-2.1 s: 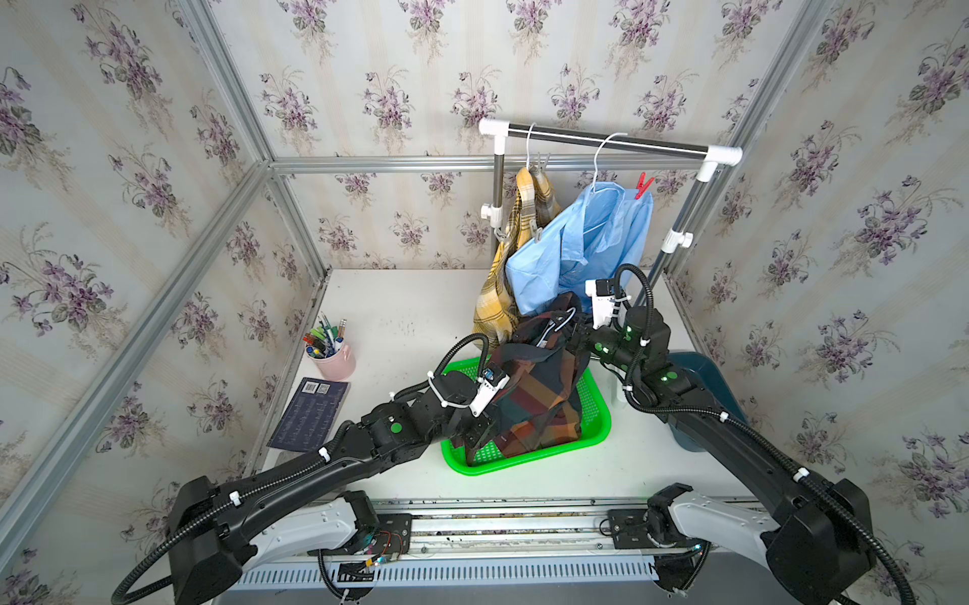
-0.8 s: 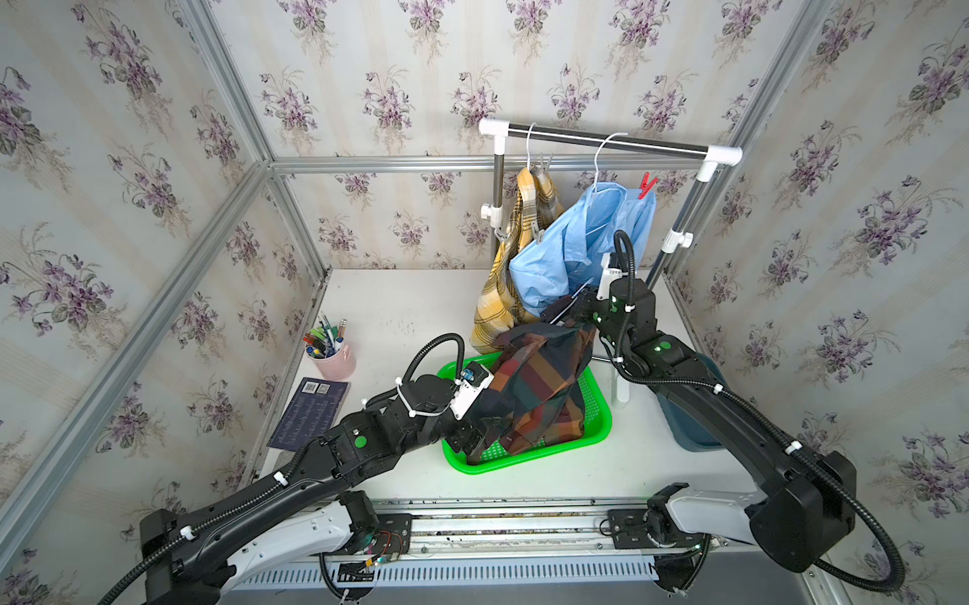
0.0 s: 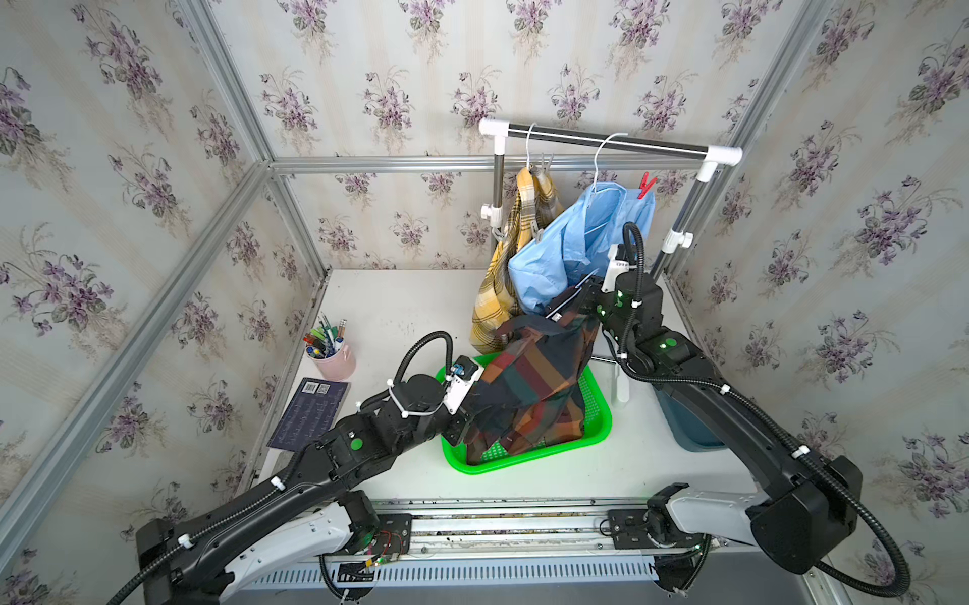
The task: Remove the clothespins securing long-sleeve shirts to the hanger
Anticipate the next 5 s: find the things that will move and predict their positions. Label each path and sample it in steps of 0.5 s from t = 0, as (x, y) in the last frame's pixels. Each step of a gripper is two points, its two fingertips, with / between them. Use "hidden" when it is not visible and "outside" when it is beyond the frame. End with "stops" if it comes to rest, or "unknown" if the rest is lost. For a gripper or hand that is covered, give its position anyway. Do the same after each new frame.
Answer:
light blue wire hanger: (565, 306) (571, 298) (589, 290) (588, 294) (584, 298) (577, 302) (564, 310) (544, 324) (542, 321) (522, 313) (487, 312)
robot's left gripper: (477, 397)/(478, 398) (468, 411)/(469, 412) (456, 401)/(473, 408) (494, 371)/(524, 393) (500, 381)/(501, 382) (477, 402)/(478, 403) (465, 373)/(503, 392) (487, 340)/(523, 371) (514, 351)/(520, 356) (476, 350)/(478, 352) (430, 363)/(432, 364)
robot's right gripper: (585, 276)/(586, 276) (607, 259)/(607, 259) (626, 258)/(627, 259) (619, 264)/(620, 264) (617, 263)/(617, 264) (608, 261)/(609, 261) (594, 264)/(594, 265) (571, 280)/(572, 280) (569, 282)/(570, 283) (575, 269)/(606, 280) (577, 317)/(601, 333)

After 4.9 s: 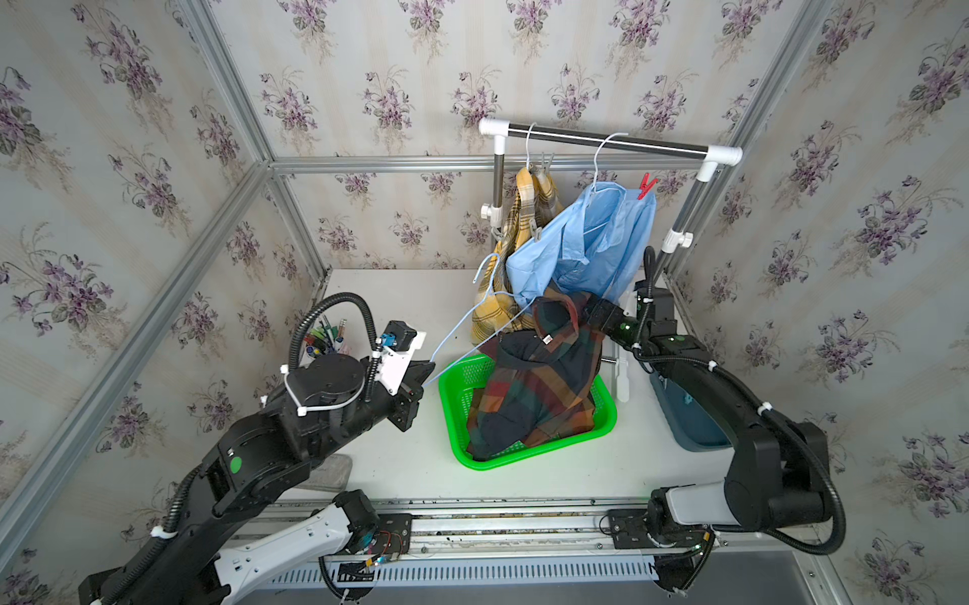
dark plaid shirt: (539, 381) (533, 383) (527, 390) stops
light blue wire hanger: (491, 315) (475, 302) (490, 300) (506, 296) (532, 285) (540, 287) (539, 292) (550, 282) (568, 262) (655, 226) (707, 227)
robot's left gripper: (434, 363)/(435, 365) (421, 353)/(423, 354) (424, 339)/(425, 340) (445, 347)/(446, 348) (471, 312)/(472, 312) (476, 324)/(476, 325) (475, 332)/(476, 332) (476, 332)/(477, 333) (452, 310)/(468, 320) (403, 321)/(437, 321) (408, 333)/(442, 333)
robot's right gripper: (585, 309)/(612, 326) (556, 323)/(557, 324) (517, 392)/(519, 393) (595, 313)/(611, 322) (631, 303)/(621, 303) (624, 288)/(616, 285) (632, 271)/(627, 270) (633, 268)/(633, 268) (669, 248)/(669, 248) (792, 212)/(793, 212) (825, 231)/(827, 231)

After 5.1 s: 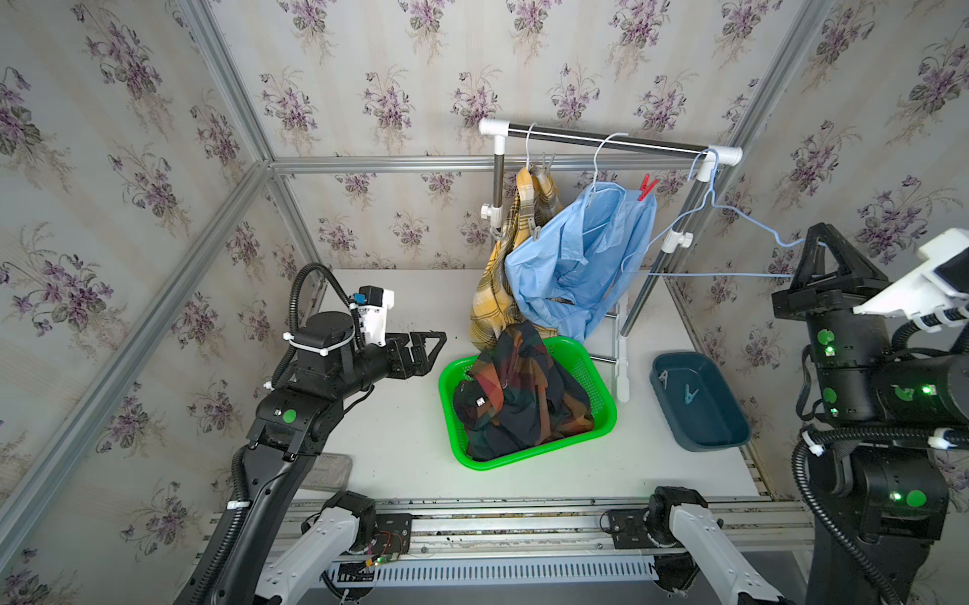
dark plaid shirt: (522, 396) (522, 396) (522, 396) (522, 396) (522, 396) (522, 396) (522, 396) (522, 396) (526, 408) (530, 421) (530, 422)
light blue wire hanger: (715, 231) (709, 207) (699, 201) (688, 212) (679, 224) (678, 231) (680, 231) (680, 234) (671, 235) (661, 236) (651, 237)
yellow plaid shirt: (515, 260) (515, 260) (515, 260) (515, 260) (515, 260) (515, 260) (513, 246) (475, 249) (458, 272) (445, 298) (446, 310)
white wire hanger: (527, 189) (527, 189) (527, 189) (527, 189) (527, 189) (527, 189) (524, 172) (479, 148) (468, 151) (462, 157) (466, 190)
grey clothespin: (542, 163) (542, 163) (542, 163) (542, 163) (542, 163) (542, 163) (545, 158) (516, 140) (509, 145) (506, 154) (503, 179)
grey clothespin: (501, 234) (501, 234) (501, 234) (501, 234) (501, 234) (501, 234) hidden (422, 200) (414, 207) (403, 216) (415, 244)
green plastic basket: (528, 404) (528, 404) (528, 404) (528, 404) (528, 404) (528, 404) (528, 404) (528, 404) (531, 415) (534, 429) (535, 430)
light blue shirt: (581, 259) (581, 259) (581, 259) (580, 259) (579, 259) (578, 259) (578, 259) (576, 261) (567, 268) (558, 275) (557, 275)
clothes rack with white joints: (591, 242) (591, 242) (591, 242) (591, 242) (591, 242) (591, 242) (591, 242) (591, 242) (580, 246) (569, 251) (568, 251)
robot's left gripper: (410, 336)/(444, 336) (414, 340)/(448, 340) (420, 339)/(454, 340) (448, 325)/(484, 336) (471, 276)/(502, 287) (495, 255)/(503, 258) (491, 237)/(493, 238) (437, 219)/(439, 220) (382, 220)/(384, 221) (400, 234)/(402, 235) (415, 264)/(417, 265)
robot's right gripper: (816, 225)/(818, 225) (819, 199)/(820, 199) (776, 202)/(777, 202) (736, 235)/(771, 239) (727, 258)/(771, 262) (709, 281)/(751, 285) (701, 281)/(740, 285) (675, 284)/(707, 286) (600, 345)/(623, 353) (585, 362)/(608, 372) (584, 364)/(607, 375)

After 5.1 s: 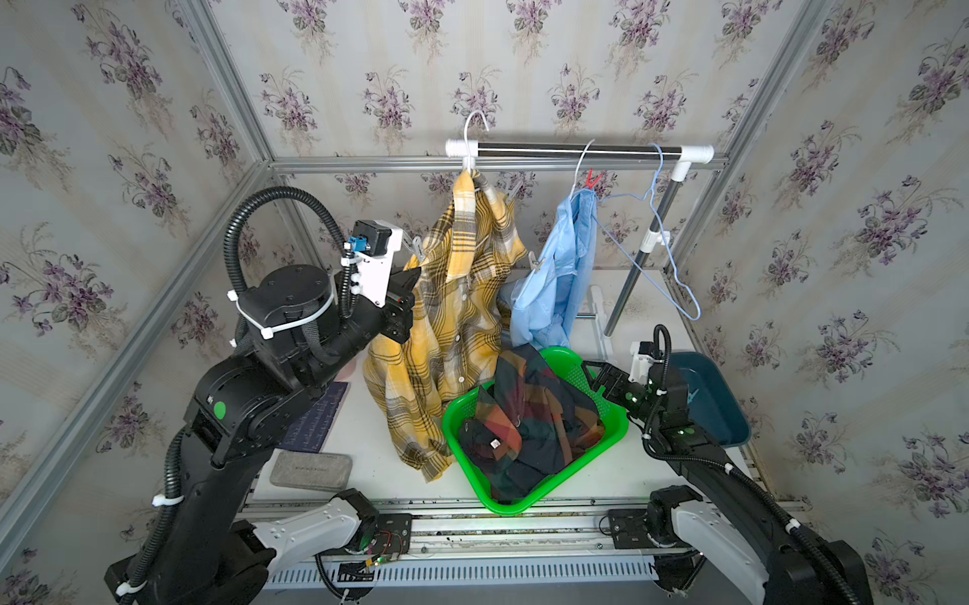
light blue wire hanger: (650, 237) (656, 237) (654, 237) (656, 237) (656, 237) (651, 237) (645, 237) (654, 237) (666, 237) (662, 237) (675, 233)
yellow plaid shirt: (447, 312) (437, 305) (444, 250) (492, 169) (480, 203) (464, 266) (472, 281) (505, 289) (525, 349) (525, 382) (518, 403)
white wire hanger: (466, 195) (437, 190) (448, 92) (487, 24) (472, 80) (464, 152) (481, 175) (513, 201) (541, 263) (537, 298) (530, 325)
grey clothespin: (503, 183) (503, 168) (524, 56) hidden (551, 18) (545, 93) (583, 122) (651, 139) (631, 231) (598, 283) (568, 309)
grey clothespin: (416, 248) (360, 254) (357, 165) (366, 81) (359, 165) (367, 237) (369, 263) (376, 286) (441, 307) (463, 328) (467, 353)
light blue shirt: (557, 275) (557, 275) (557, 278) (555, 278) (555, 278) (556, 278) (560, 275) hidden (582, 269) (576, 267) (568, 266)
robot's left gripper: (417, 268)/(419, 269) (375, 282)/(377, 283) (362, 197)/(364, 198) (388, 95)/(390, 96) (408, 185)/(410, 186) (408, 267)/(409, 268) (403, 286)/(404, 288) (413, 307)/(413, 309) (462, 332)/(463, 333) (475, 350)/(476, 351) (469, 367)/(470, 368)
robot's right gripper: (584, 364)/(607, 375) (584, 369)/(606, 381) (583, 380)/(602, 393) (570, 373)/(590, 382) (553, 364)/(576, 367) (532, 326)/(554, 331) (521, 269)/(540, 279) (529, 261)/(545, 271) (560, 295)/(577, 306) (582, 326)/(607, 340) (616, 322)/(645, 341)

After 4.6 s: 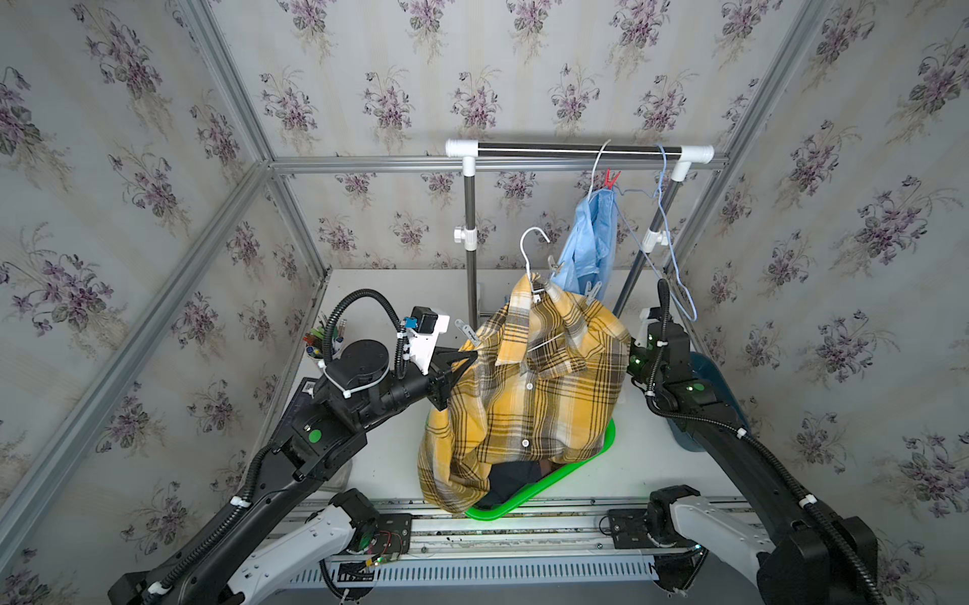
light blue wire hanger: (662, 237) (678, 231) (689, 225) (684, 230) (677, 234) stops
yellow plaid shirt: (525, 389) (516, 407) (524, 414) stops
white wire hanger: (536, 306) (528, 330) (551, 375) (557, 386) (563, 398) (564, 402) (565, 405) (565, 405) (564, 404) (562, 397) (559, 388)
grey clothespin: (592, 293) (562, 313) (583, 342) (595, 346) (600, 351) (600, 352) (599, 351) (597, 349) (617, 347) (665, 357) (692, 379)
grey clothespin: (468, 333) (466, 358) (501, 405) hidden hidden hidden hidden hidden hidden hidden hidden
robot's left gripper: (475, 352)/(476, 353) (470, 370)/(471, 371) (499, 394)/(500, 396) (508, 401)/(508, 403) (511, 411)/(512, 413) (513, 415)/(514, 416) (515, 417)/(516, 419) (516, 417)/(516, 419) (514, 416)/(515, 418) stops
robot's right gripper: (593, 332)/(620, 348) (623, 319)/(653, 339) (618, 306)/(637, 326) (603, 337)/(616, 356) (600, 339)/(611, 356) (599, 337)/(605, 350) (598, 342)/(602, 351) (599, 345)/(601, 349) (608, 344)/(609, 345) (688, 344)/(689, 346) (712, 375)/(719, 385)

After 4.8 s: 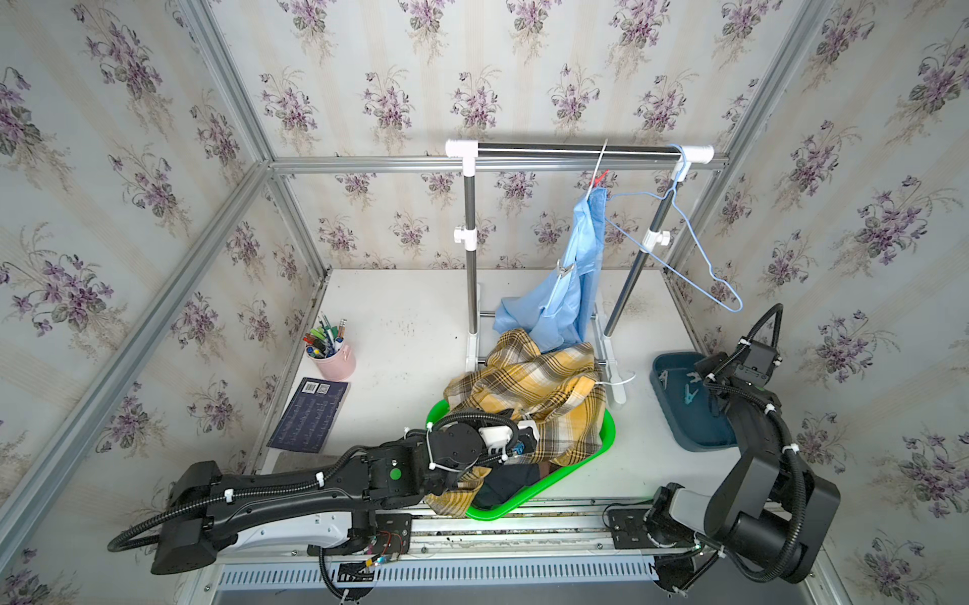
light blue wire hanger: (674, 236) (673, 236) (665, 238) (646, 239) (635, 232) (638, 235) (647, 240) (646, 240) (640, 238) stops
grey clothespin: hidden hidden hidden hidden hidden (531, 425) (532, 425) (534, 425) (535, 424) (531, 415) (521, 394)
robot's left gripper: (512, 411)/(513, 413) (514, 406)/(515, 408) (511, 395)/(512, 396) (514, 397)/(515, 398) (511, 398)/(516, 412) (507, 379)/(526, 425) (519, 382)/(537, 409) (522, 404)/(534, 421) (525, 409)/(532, 418) (524, 403)/(527, 406) (500, 368)/(503, 371)
robot's right gripper: (711, 369)/(712, 371) (712, 364)/(728, 388) (620, 333)/(632, 351) (575, 340)/(580, 355) (568, 355)/(568, 356) (573, 351)/(574, 353) (575, 353)/(575, 354) (575, 354)/(575, 355) (575, 354)/(575, 356) (575, 351)/(576, 352) (535, 350)/(535, 351)

